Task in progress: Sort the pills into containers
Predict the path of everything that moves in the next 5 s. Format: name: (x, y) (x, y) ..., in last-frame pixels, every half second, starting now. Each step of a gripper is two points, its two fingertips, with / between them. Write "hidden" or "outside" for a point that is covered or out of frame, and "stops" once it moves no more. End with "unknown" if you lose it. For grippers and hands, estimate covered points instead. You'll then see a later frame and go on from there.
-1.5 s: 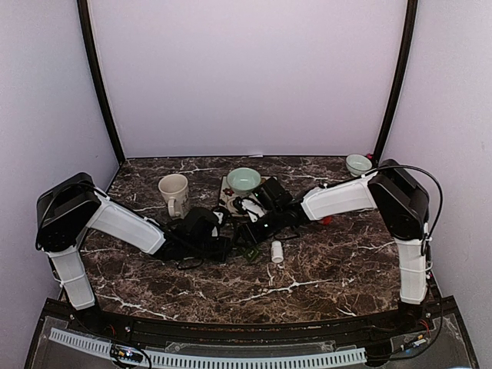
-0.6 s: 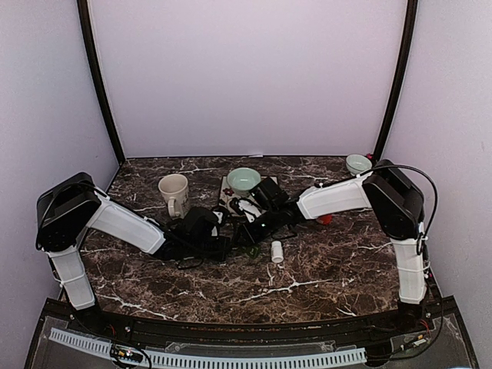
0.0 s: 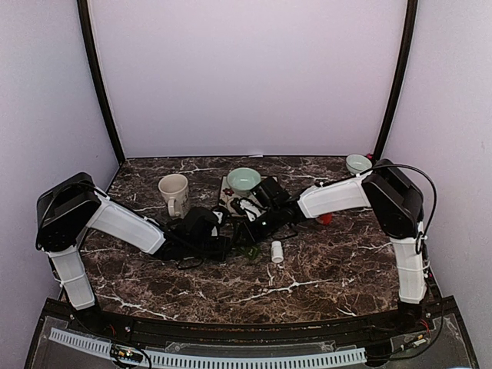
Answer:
green pill organizer: (248, 250) (245, 251) (243, 251) (245, 249) (247, 247) (248, 247) (248, 247) (248, 247) hidden hidden (237, 240)
robot's left gripper: (229, 247)/(229, 247) (216, 246)/(221, 247) (213, 244)/(220, 245) (213, 244)/(220, 245) (211, 244)/(221, 246) (213, 238)/(227, 240) (212, 236)/(226, 237) (212, 235)/(226, 236) (211, 235)/(226, 236) (212, 233)/(225, 231) (222, 238)/(232, 234)
robot's right gripper: (236, 243)/(241, 241) (236, 237)/(241, 238) (233, 239)/(240, 242) (231, 238)/(241, 239) (239, 233)/(252, 231) (244, 239)/(258, 233) (241, 245)/(256, 237) (238, 249)/(254, 240) (243, 250)/(252, 244) (242, 251)/(251, 244) (235, 251)/(243, 244)

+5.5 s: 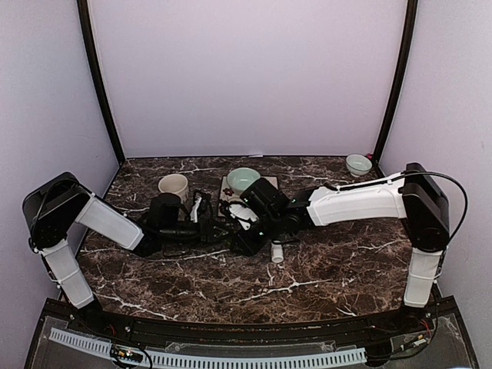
robot's left gripper: (227, 236)/(233, 233) (227, 233)/(230, 230) (226, 232)/(229, 230) (226, 233)/(229, 230) (221, 228)/(225, 225) (219, 229)/(223, 225) (218, 230)/(222, 227) (218, 228)/(222, 224) (217, 228)/(221, 224) stops
robot's right gripper: (232, 250)/(240, 242) (231, 248)/(239, 240) (230, 249)/(239, 239) (226, 247)/(239, 234) (225, 246)/(236, 232) (225, 241)/(235, 229) (220, 242)/(231, 228) (219, 244)/(229, 231) (220, 240)/(227, 232) (221, 237)/(224, 233) (222, 236)/(224, 234)

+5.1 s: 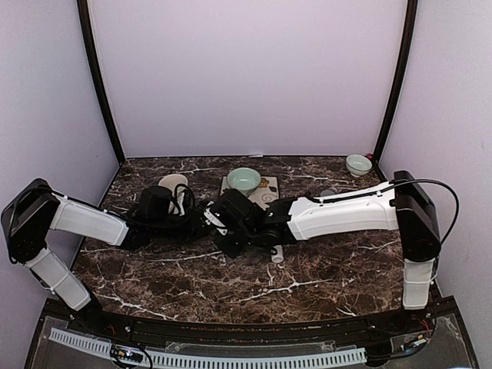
green pill organizer: hidden (222, 236) (227, 237) (230, 236) (230, 238) (234, 244) (238, 251) (241, 252) stops
robot's right gripper: (222, 236)/(224, 233) (224, 233)/(227, 231) (232, 226)/(235, 224) (235, 223)/(237, 222) (236, 225)/(236, 225) (241, 227)/(242, 227) (245, 240)/(246, 240) (249, 245)/(249, 245) (245, 243)/(252, 242) (249, 232)/(258, 230) (258, 229)/(269, 225)

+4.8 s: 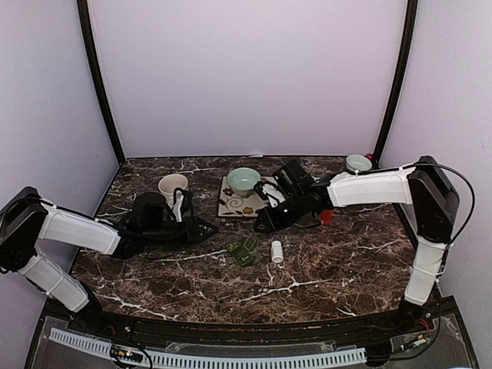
small white pill bottle: (277, 251) (277, 251) (277, 251) (277, 251) (277, 251) (277, 251) (277, 251) (277, 252) (278, 247) (269, 199) (262, 167)
robot's left gripper: (210, 233)/(217, 230) (206, 226)/(215, 225) (193, 198)/(216, 204) (191, 184)/(214, 190) (197, 200)/(220, 208) (198, 208)/(222, 216) (196, 213)/(221, 221) (196, 215)/(220, 223) (195, 213)/(219, 220) (211, 203)/(229, 207) (224, 174)/(234, 175)
robot's right gripper: (255, 230)/(264, 227) (262, 221)/(275, 215) (272, 141)/(306, 140) (267, 149)/(297, 145) (268, 212)/(292, 208) (264, 242)/(287, 242) (269, 244)/(289, 245) (272, 247)/(282, 247) (274, 244)/(283, 245) (269, 190)/(276, 193) (264, 155)/(269, 159)

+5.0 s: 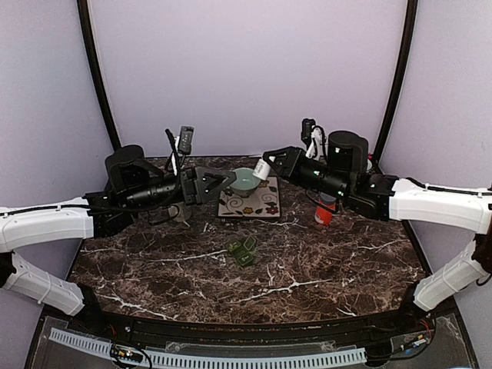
small white pill bottle: (263, 168) (258, 158) (248, 163) (238, 161) (233, 162) (229, 160) (227, 160) (226, 161) (225, 161) (224, 166) (224, 175)
robot's left gripper: (224, 175)/(234, 176) (225, 173)/(235, 175) (230, 173)/(243, 181) (228, 168)/(242, 178) (225, 161)/(238, 170) (225, 161)/(236, 168) (225, 161)/(233, 166) (223, 162)/(231, 166) (223, 162)/(230, 167) (220, 164)/(228, 169) (220, 176)/(227, 182)
robot's right gripper: (264, 156)/(270, 160) (261, 145)/(265, 151) (253, 151)/(256, 159) (243, 151)/(246, 160) (238, 155)/(241, 164) (236, 150)/(238, 158) (233, 152)/(236, 160) (233, 152)/(235, 161) (231, 153)/(234, 162) (227, 150)/(235, 169) (241, 157)/(256, 169)

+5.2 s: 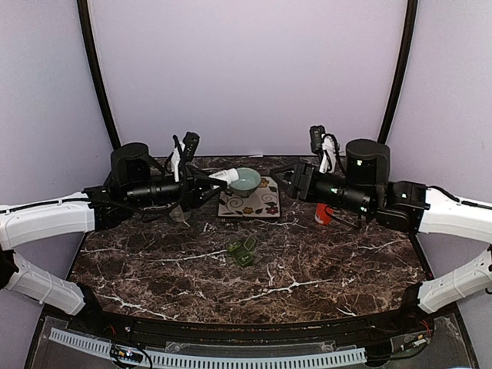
small white pill bottle: (224, 178) (237, 201) (236, 209) (236, 211) (234, 210) (232, 210) (229, 213) (230, 211) stops
robot's left gripper: (221, 180)/(226, 185) (235, 205)/(235, 210) (235, 212)/(232, 216) (234, 213)/(230, 216) (233, 212)/(229, 215) (232, 212)/(227, 215) (233, 204)/(227, 209) (231, 205)/(226, 210) stops
robot's right gripper: (271, 173)/(285, 176) (271, 204)/(284, 195) (255, 222)/(262, 211) (245, 220)/(250, 210) (242, 218)/(245, 212) (240, 216)/(242, 212) (239, 218)/(241, 213) (240, 215)/(242, 211) (240, 213)/(242, 209) (238, 215)/(240, 209) (237, 217)/(241, 207)

